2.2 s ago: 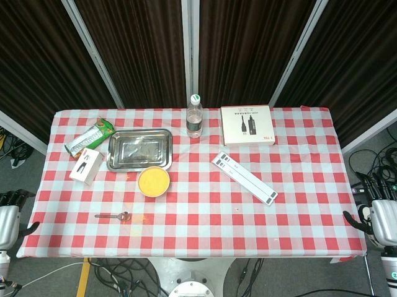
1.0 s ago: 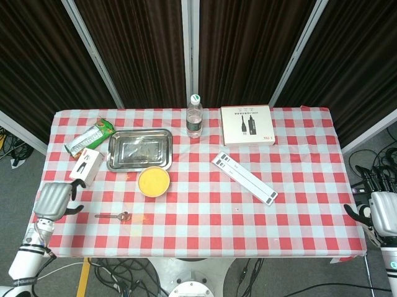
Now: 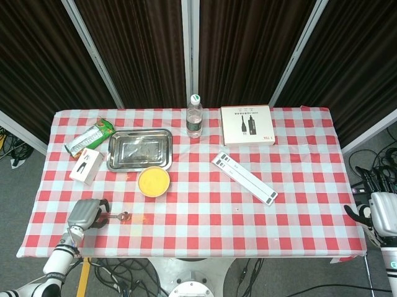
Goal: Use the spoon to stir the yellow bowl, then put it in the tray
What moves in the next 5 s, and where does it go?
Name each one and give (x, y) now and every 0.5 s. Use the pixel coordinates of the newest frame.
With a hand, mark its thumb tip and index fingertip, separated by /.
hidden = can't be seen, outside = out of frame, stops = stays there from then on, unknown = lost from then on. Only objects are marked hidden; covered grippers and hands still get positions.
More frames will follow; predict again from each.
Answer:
metal spoon: (114, 216) (114, 216) (112, 212) (118, 195) (133, 179) (140, 180) stops
left robot hand: (107, 219)/(109, 211) (106, 218)/(108, 213) (105, 213)/(106, 209) (110, 195)/(112, 191) (125, 178)/(127, 174) (133, 179)/(135, 174) (136, 182)/(139, 175) stops
right robot hand: (345, 205)/(356, 166) (345, 206)/(356, 167) (346, 206)/(357, 167) (348, 205)/(360, 166) (351, 203)/(364, 164) (353, 202)/(366, 163) (356, 202)/(370, 162) (359, 204)/(375, 162) stops

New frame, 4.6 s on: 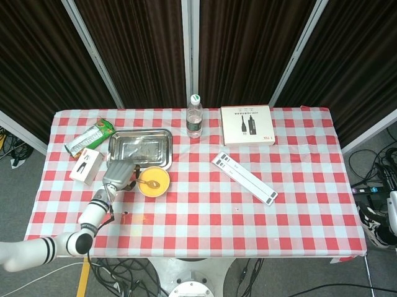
metal spoon: (143, 181) (143, 181) (136, 171) (143, 169) (143, 176) (140, 174) (139, 173) (141, 175) (139, 177) stops
left robot hand: (135, 181)/(137, 178) (135, 180)/(137, 177) (130, 171)/(132, 166) (140, 170)/(143, 164) (140, 176)/(144, 171) (135, 173)/(138, 168) (135, 172)/(138, 167) (138, 175)/(142, 170) (135, 177)/(138, 172) (131, 177)/(133, 173) (130, 175)/(132, 171)

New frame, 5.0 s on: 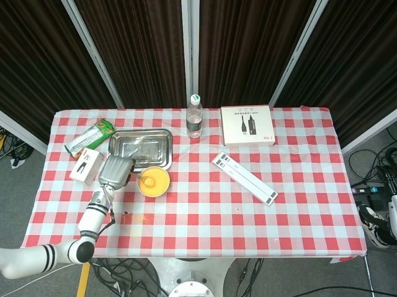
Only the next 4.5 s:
metal spoon: (138, 177) (138, 173) (142, 175) (141, 176) (139, 174) (141, 170) (140, 157) (135, 152) stops
left robot hand: (130, 175)/(132, 171) (135, 172)/(138, 167) (140, 175)/(145, 169) (139, 175)/(143, 170) (137, 174)/(141, 168) (139, 170)/(143, 165) (134, 157)/(135, 153) (130, 152)/(132, 146) (99, 167)/(99, 149) (74, 179)/(73, 152)

